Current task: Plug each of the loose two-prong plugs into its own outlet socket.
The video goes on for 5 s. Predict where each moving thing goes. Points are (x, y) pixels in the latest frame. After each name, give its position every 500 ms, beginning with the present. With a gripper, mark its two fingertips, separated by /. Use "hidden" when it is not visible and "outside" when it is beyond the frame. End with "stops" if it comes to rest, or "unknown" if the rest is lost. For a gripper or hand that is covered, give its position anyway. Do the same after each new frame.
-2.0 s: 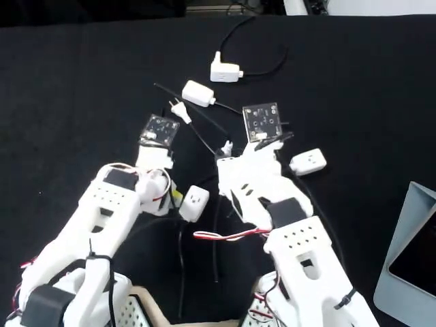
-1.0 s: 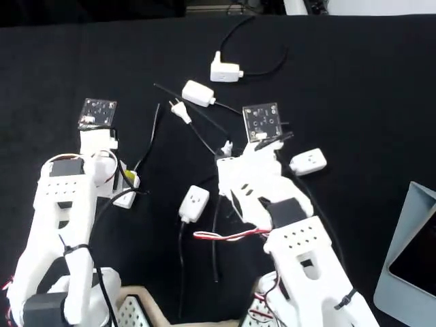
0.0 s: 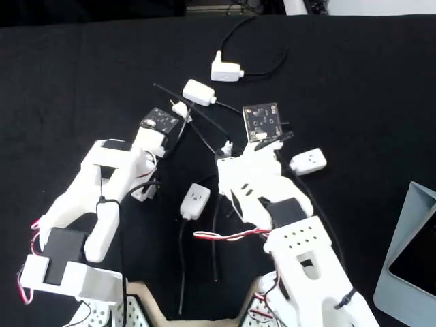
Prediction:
white two-prong plug with black cord: (228, 151) (228, 151) (189, 161) (158, 156) (146, 162) (140, 171) (135, 179) (138, 183) (141, 191) hidden (150, 151)
left gripper: (136, 177)/(153, 188) (135, 175)/(155, 183) (76, 176)/(100, 175) (50, 198)/(75, 193) (45, 203)/(70, 197) stops
right gripper: (221, 154)/(234, 151) (221, 154)/(234, 151) (183, 165)/(196, 159) (152, 161)/(163, 154) (142, 168)/(152, 160) (136, 177)/(146, 168) (132, 185)/(142, 176) (134, 189)/(144, 179) (137, 194)/(147, 184) (136, 185)/(145, 176) (146, 157)/(156, 148)

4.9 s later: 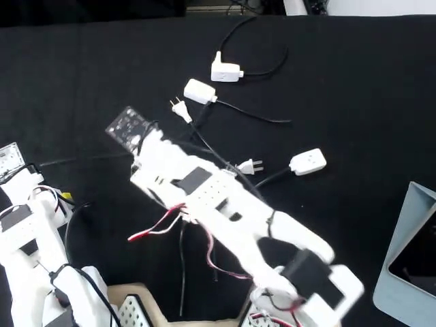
white two-prong plug with black cord: (141, 163) (186, 102) hidden hidden hidden (255, 76) (255, 76) (255, 76) (255, 76) (255, 76) hidden
white two-prong plug with black cord: (228, 179) (228, 179) (228, 179) (228, 179) (228, 179) (228, 179) (228, 178) (226, 181) (232, 183) (236, 185) (236, 185)
right gripper: (137, 170)/(146, 160) (181, 107)/(193, 100) (224, 88)/(237, 84) (257, 80)/(273, 79) (249, 104)/(270, 100) (244, 170)/(258, 157) (241, 171)/(250, 160) (241, 168)/(249, 158) (248, 166)/(256, 156) (251, 161)/(261, 151) (242, 147)/(253, 139)

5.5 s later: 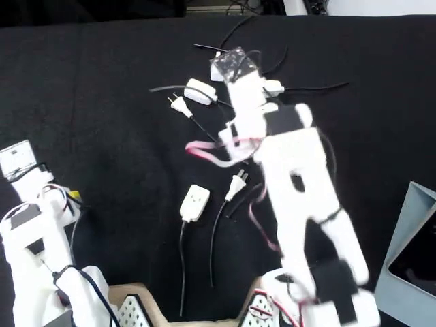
white outlet socket with black cord: (195, 203) (195, 203) (195, 203) (195, 203) (195, 203) (195, 203) hidden (195, 203) (195, 203) (189, 204) (175, 202)
white two-prong plug with black cord: hidden (204, 138) (186, 151) (182, 156) (182, 161) (184, 172) hidden (229, 153) (252, 148) (262, 146) (265, 145)
left gripper: (52, 199)/(77, 193) (68, 163)/(95, 157) (114, 141)/(144, 140) (134, 136)/(165, 138) (142, 138)/(175, 141) (146, 140)/(180, 145) (155, 144)/(188, 154) (142, 160)/(173, 168) (173, 197)/(197, 210) (182, 204)/(203, 215) (169, 196)/(189, 203)
right gripper: (233, 133)/(245, 127) (199, 146)/(211, 140) (181, 158)/(193, 152) (178, 164)/(190, 156) (178, 168)/(190, 161) (179, 179)/(191, 171) (181, 191)/(192, 182) (214, 164)/(227, 159) (245, 151)/(259, 149) (255, 149)/(269, 147) (258, 149)/(272, 146)

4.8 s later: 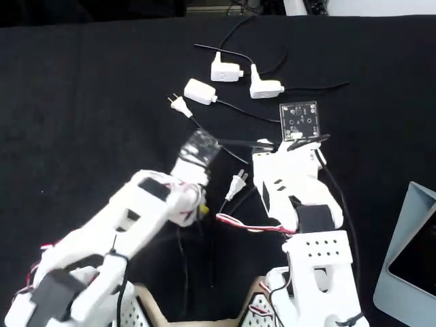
white outlet socket with black cord: (185, 204) (159, 198) (158, 198) (158, 198) (157, 199) (154, 200) (150, 199) (148, 198) (148, 195) (150, 192) (151, 189)
left gripper: (182, 202)/(202, 212) (149, 185)/(170, 189) (149, 187)/(171, 188) (149, 190)/(173, 187) (147, 193)/(172, 189) (143, 196)/(168, 194) (137, 196)/(162, 194) (137, 193)/(162, 194) (139, 190)/(162, 195) (141, 188)/(161, 198) (143, 185)/(161, 200)

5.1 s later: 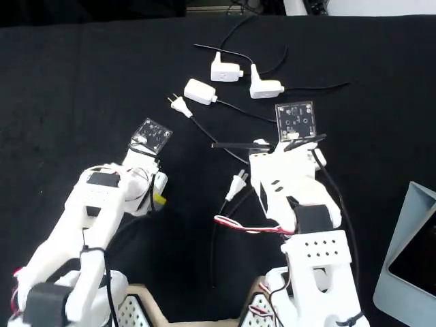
white outlet socket with black cord: (151, 188) (157, 185) (162, 182) (164, 182) (164, 183) (164, 183) (164, 183) (165, 183) (166, 183) (171, 174) (201, 128)
white two-prong plug with black cord: (262, 145) (260, 145) (259, 146) (218, 154) (187, 161) hidden hidden hidden hidden hidden hidden
left gripper: (143, 185)/(161, 200) (147, 179)/(163, 193) (151, 173)/(164, 185) (113, 179)/(134, 182) (83, 187)/(109, 183) (80, 189)/(106, 185) stops
right gripper: (254, 149)/(268, 147) (253, 149)/(267, 147) (251, 150)/(265, 148) (211, 158)/(224, 154) (175, 171)/(187, 164) (168, 178)/(180, 172) (168, 180)/(181, 173) (170, 180)/(182, 173) (171, 180)/(184, 173) (175, 174)/(188, 167) (205, 129)/(219, 125)

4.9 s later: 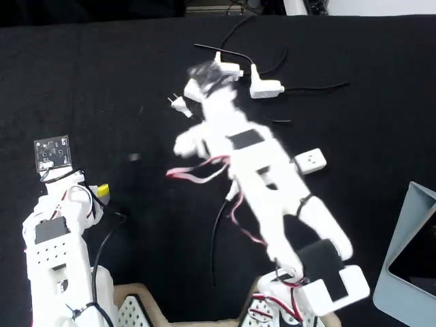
white outlet socket with black cord: (191, 140) (243, 80) (268, 87) hidden (288, 113) stops
white two-prong plug with black cord: (236, 185) (236, 185) (236, 185) (236, 185) (236, 185) (236, 185) (236, 185) (236, 185) (236, 185) (234, 189) (226, 202)
right gripper: (195, 141)/(208, 136) (248, 82)/(262, 82) (273, 84)/(287, 88) (241, 99)/(265, 98) (200, 119)/(221, 111) (194, 125)/(213, 117) (196, 122)/(211, 117) (192, 120)/(209, 117) (187, 125)/(203, 120) (191, 124)/(201, 120) (195, 120)/(204, 118)

